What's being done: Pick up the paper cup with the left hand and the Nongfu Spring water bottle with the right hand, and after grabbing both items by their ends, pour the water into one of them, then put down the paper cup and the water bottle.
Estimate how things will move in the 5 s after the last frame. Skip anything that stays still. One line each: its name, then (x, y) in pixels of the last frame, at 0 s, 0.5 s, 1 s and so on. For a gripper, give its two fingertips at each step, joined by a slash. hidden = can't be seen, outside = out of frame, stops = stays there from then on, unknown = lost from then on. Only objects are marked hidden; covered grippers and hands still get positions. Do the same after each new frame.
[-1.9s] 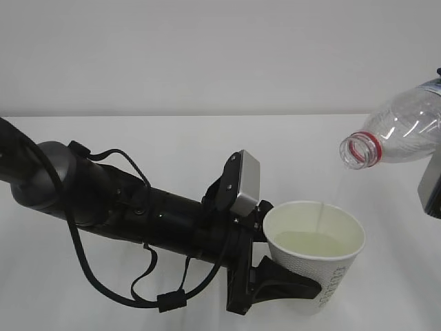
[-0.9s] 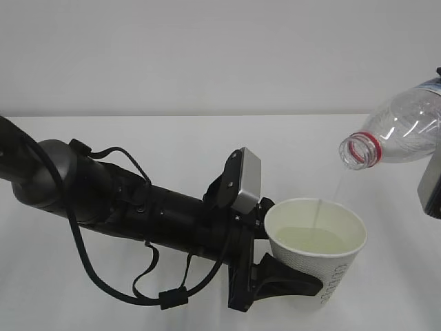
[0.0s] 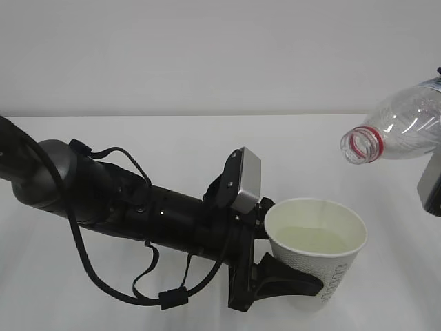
white paper cup: (316, 252) (316, 240) (316, 237) stops
clear water bottle with red label: (425, 119) (428, 115) (430, 109) (434, 99) (438, 98) (435, 106) (429, 119) (424, 133) (418, 146) (410, 152) (399, 145)
robot's left gripper: (310, 244)/(317, 283) (311, 231)/(321, 267) stops
robot's right gripper: (428, 112)/outside (426, 112)/outside (424, 112)/outside (419, 109)/outside (420, 95)/outside (421, 90)/outside (408, 112)/outside (391, 136)/(423, 133) (385, 156)/(415, 155) (379, 165)/(408, 165) (363, 158)/(390, 157)

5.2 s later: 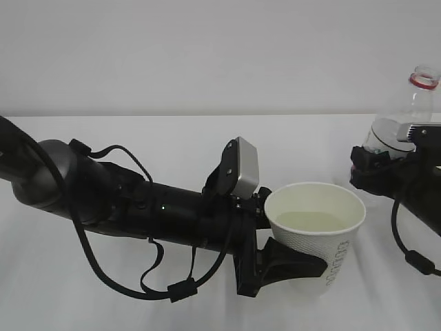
white paper cup: (316, 235) (315, 234) (315, 232) (315, 230) (315, 230) (315, 230) (315, 230) (314, 227) (312, 215) (308, 199) (297, 181)
clear water bottle with red label: (394, 141) (385, 141) (383, 143) (378, 143) (377, 144) stops
robot's left gripper: (311, 229)/(321, 264) (311, 229)/(321, 264) (310, 225)/(322, 259) (310, 224)/(322, 258) (310, 224)/(322, 258) (310, 224)/(322, 258) (310, 224)/(322, 258) (310, 222)/(322, 255) (308, 211)/(323, 242) (305, 194)/(322, 223) (293, 180)/(313, 204)
robot's right gripper: (357, 155)/(384, 155) (351, 154)/(377, 154) (347, 153)/(380, 152) (345, 150)/(382, 149) (343, 152)/(380, 151) (348, 165)/(386, 163) (358, 170)/(397, 168) (370, 185)/(411, 182) (384, 188)/(428, 182) stops

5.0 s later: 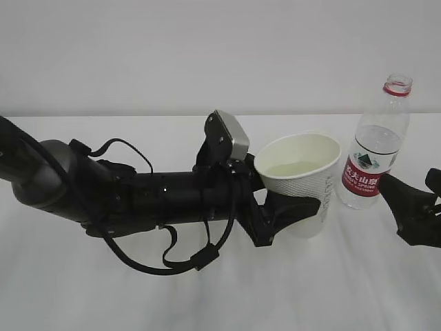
white paper cup: (299, 182) (273, 169) (246, 156) (219, 143) (188, 144) (159, 144) (137, 138) (125, 137) (114, 136) (106, 128) (105, 132)
robot's left gripper: (295, 179)/(315, 203) (280, 165)/(301, 187) (246, 142)/(268, 158) (216, 144)/(237, 157) (187, 146)/(207, 157) (153, 140)/(174, 149) (135, 141)/(157, 148) (121, 141)/(145, 147) (108, 141)/(133, 145) (102, 131)/(128, 134) (100, 140)/(126, 142)

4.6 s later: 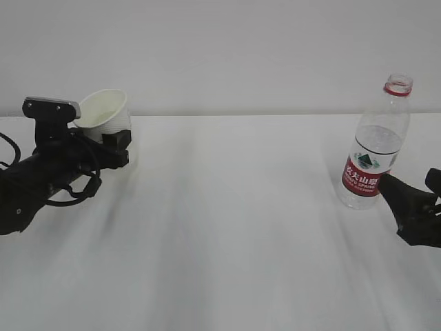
white paper cup: (105, 128) (105, 133) (104, 138) (104, 143) stops
robot's left gripper: (102, 132)/(127, 135) (100, 142)/(125, 144) (100, 143)/(125, 145) (100, 148)/(124, 150) (96, 155)/(129, 157) (95, 164)/(131, 168) (96, 159)/(132, 163) (92, 167)/(128, 171) (84, 167)/(120, 172) (84, 159)/(119, 165) (69, 148)/(105, 152)
robot's right gripper: (385, 185)/(426, 179) (385, 185)/(426, 179) (385, 185)/(426, 179) (385, 185)/(426, 179) (385, 185)/(426, 179) (385, 185)/(426, 179) (385, 185)/(426, 179) (385, 185)/(426, 179) (385, 186)/(425, 181) (386, 193)/(425, 190) (388, 193)/(427, 192)

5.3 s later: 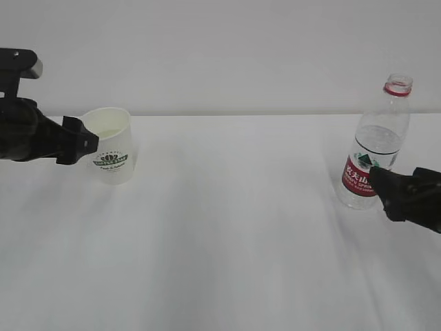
robot's left gripper: (56, 138)/(94, 142) (36, 127)/(77, 131) (12, 111)/(55, 114) outside/(15, 102) outside outside outside stops
robot's right gripper: (375, 179)/(413, 179) (362, 148)/(399, 147) (391, 96)/(434, 95) outside outside outside outside stops

